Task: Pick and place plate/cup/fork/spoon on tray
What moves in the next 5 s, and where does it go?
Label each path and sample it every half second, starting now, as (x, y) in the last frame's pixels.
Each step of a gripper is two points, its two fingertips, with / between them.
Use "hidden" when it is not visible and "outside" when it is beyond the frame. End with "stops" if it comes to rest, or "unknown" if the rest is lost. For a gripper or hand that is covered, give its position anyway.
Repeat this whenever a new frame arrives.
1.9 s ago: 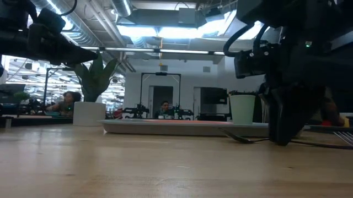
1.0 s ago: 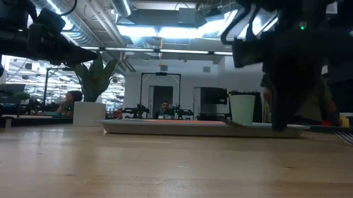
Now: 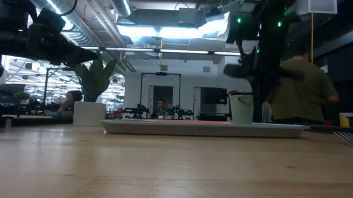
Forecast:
metal spoon: (259, 104) (271, 124) hidden hidden hidden hidden hidden hidden hidden hidden hidden
robot's right gripper: (258, 105)/(259, 105) (271, 128)/(272, 128) (266, 128)/(270, 128) (249, 112)/(252, 112) (270, 105)/(275, 106) (322, 100)/(329, 101) outside outside outside outside outside

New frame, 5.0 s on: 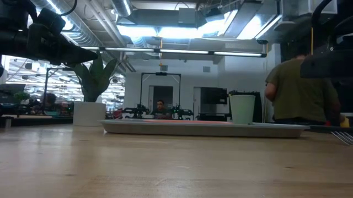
fork with wooden handle: (344, 138) (344, 138) (341, 120) (311, 95) (272, 94) hidden hidden hidden hidden hidden hidden
robot's right gripper: outside outside outside (301, 94)/(306, 94) (261, 90)/(265, 90) (245, 101)/(248, 100) (243, 121)/(246, 121) (246, 127)/(253, 126) (240, 107)/(246, 107) (226, 82)/(229, 83) (257, 88)/(256, 91)

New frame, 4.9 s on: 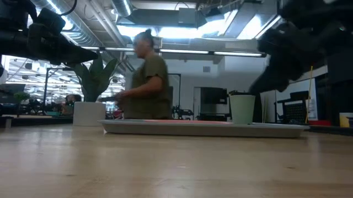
robot's right gripper: (249, 89)/(249, 92) (278, 79)/(275, 83) (285, 45)/(280, 47) (288, 50)/(283, 52) stops

